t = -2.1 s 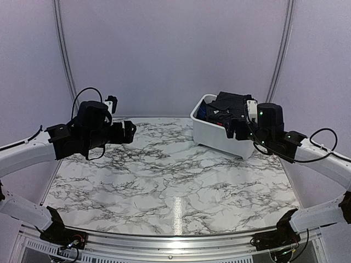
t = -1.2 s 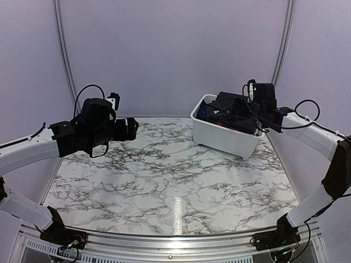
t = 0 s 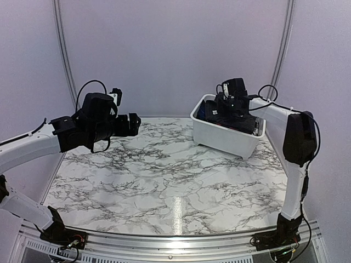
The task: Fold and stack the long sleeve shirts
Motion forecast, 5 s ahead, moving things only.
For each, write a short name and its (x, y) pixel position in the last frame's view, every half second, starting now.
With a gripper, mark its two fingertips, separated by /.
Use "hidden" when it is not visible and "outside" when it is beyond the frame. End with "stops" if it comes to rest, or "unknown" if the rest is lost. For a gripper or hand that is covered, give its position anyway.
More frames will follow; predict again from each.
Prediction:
black pinstriped long sleeve shirt: (230, 112) (230, 112) (225, 107) (207, 100) (166, 117) (159, 167) (155, 191) stops
robot's left gripper: (118, 121)/(140, 121) (117, 120)/(139, 119) (116, 119)/(138, 118) (114, 118)/(136, 116) (94, 106)/(116, 102) (94, 108)/(115, 106) (117, 137)/(137, 137) (122, 145)/(142, 144) (123, 150)/(143, 149) stops
robot's right gripper: (221, 107)/(221, 107) (220, 101)/(220, 101) (220, 88)/(220, 88) (196, 71)/(196, 71) (154, 43)/(154, 43) (165, 67)/(165, 67) (164, 126)/(176, 122) (180, 113)/(194, 110) (179, 116)/(194, 111) (170, 117)/(184, 112) (186, 114)/(202, 110)

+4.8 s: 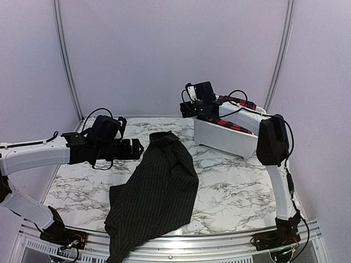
black pinstriped long sleeve shirt: (155, 192) (155, 192) (155, 192) (155, 192) (155, 192) (155, 192) (155, 192) (154, 192) (152, 185) (150, 171) (157, 155)
white plastic bin of clothes: (228, 128) (229, 127) (243, 126) (248, 125) stops
robot's left gripper: (122, 150)/(143, 149) (122, 151)/(143, 149) (123, 152)/(143, 151) (122, 169)/(137, 168) (120, 195)/(132, 194) (121, 206)/(130, 206) (126, 210)/(130, 210) (127, 191)/(127, 191) (109, 161)/(109, 161) (73, 117)/(73, 117) (63, 113)/(63, 113)
robot's right gripper: (182, 111)/(197, 107) (191, 116)/(207, 112) (214, 119)/(229, 115) (196, 117)/(213, 110) (189, 148)/(206, 141) (194, 160)/(211, 153) (193, 166)/(209, 160) (189, 170)/(202, 166) (194, 172)/(195, 172) (205, 138)/(205, 138) (211, 111)/(211, 111)

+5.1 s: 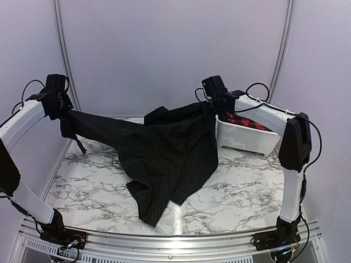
black pinstriped long sleeve shirt: (160, 150) (151, 121) (157, 117) (168, 165) (166, 167) (166, 172) (166, 172) (166, 172) (166, 172) (157, 170) (155, 170)
robot's left gripper: (62, 108)/(62, 108) (32, 66)/(32, 66) (33, 47)/(33, 47) (82, 127)/(82, 127) (70, 138)/(70, 138) (61, 143)/(66, 140) (97, 127)/(107, 124) (136, 132)/(142, 130) (138, 137)/(143, 135) (115, 139)/(120, 136) (127, 130)/(134, 127)
robot's right gripper: (213, 108)/(213, 108) (224, 68)/(224, 68) (222, 40)/(222, 40) (201, 117)/(201, 117) (208, 133)/(208, 133) (210, 151)/(213, 150) (187, 121)/(196, 118) (182, 135)/(184, 134) (185, 141)/(187, 140) (180, 122)/(190, 119) (181, 164)/(191, 159)

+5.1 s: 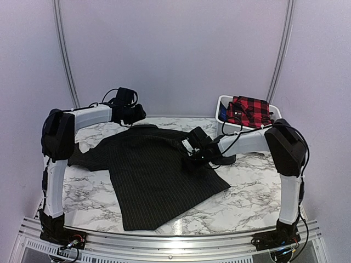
black pinstriped long sleeve shirt: (155, 170) (153, 176) (152, 175) (150, 168) (149, 166) (149, 166) (149, 166) (149, 165) (149, 163) (149, 161) (149, 158)
robot's left gripper: (137, 118)/(144, 115) (155, 135)/(161, 132) (160, 130)/(165, 126) (148, 122)/(154, 114) (139, 113)/(147, 104) (115, 163)/(127, 156) (110, 206)/(124, 202) (108, 219)/(124, 217) (114, 220)/(125, 219) (126, 208)/(126, 208) (114, 181)/(114, 181)
robot's right gripper: (183, 168)/(193, 163) (184, 180)/(194, 175) (184, 177)/(195, 172) (197, 154)/(210, 152) (209, 166)/(223, 165) (211, 185)/(223, 181) (210, 184)/(221, 181) (210, 187)/(219, 185) (213, 189)/(222, 187) (212, 178)/(212, 178) (202, 153)/(202, 153)

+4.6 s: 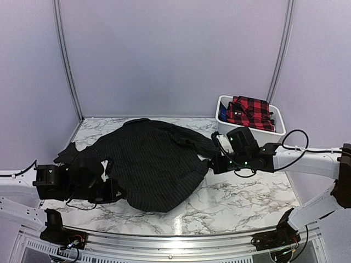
black pinstriped long sleeve shirt: (149, 161) (149, 157) (149, 157) (152, 168) (152, 168) (152, 168) (152, 168) (152, 168) (152, 168) stops
robot's left gripper: (126, 194)/(126, 194) (116, 183)/(116, 183) (120, 194)/(120, 194) (112, 202)/(126, 199) (122, 211)/(133, 212) (114, 223)/(130, 225) (122, 220)/(134, 223) (134, 217)/(134, 217) (122, 206)/(125, 205) (119, 206)/(126, 204) (127, 193)/(135, 190)
robot's right gripper: (208, 164)/(208, 164) (202, 159)/(202, 159) (218, 153)/(218, 153) (218, 169)/(227, 167) (200, 202)/(209, 196) (189, 215)/(199, 206) (185, 219)/(193, 212) (182, 207)/(182, 207) (186, 211)/(188, 208) (184, 204)/(192, 197) (183, 184)/(192, 179)

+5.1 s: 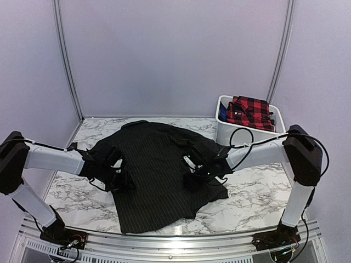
black pinstriped long sleeve shirt: (152, 171) (153, 164) (152, 159) (152, 159) (152, 161) (151, 164) (151, 167) (151, 173) (153, 176) stops
robot's left gripper: (128, 191)/(135, 188) (129, 174)/(136, 170) (132, 174)/(145, 168) (121, 205)/(132, 201) (120, 211)/(136, 207) (130, 212)/(138, 210) (132, 221)/(132, 221) (125, 233)/(128, 232) (115, 196)/(127, 191) (76, 154)/(89, 147) (62, 162)/(72, 152)
robot's right gripper: (184, 185)/(194, 181) (177, 166)/(188, 163) (184, 159)/(197, 156) (184, 191)/(192, 187) (176, 196)/(184, 191) (169, 194)/(180, 188) (185, 214)/(197, 206) (206, 192)/(217, 188) (215, 196)/(226, 192) (206, 178)/(218, 175) (204, 172)/(216, 169)

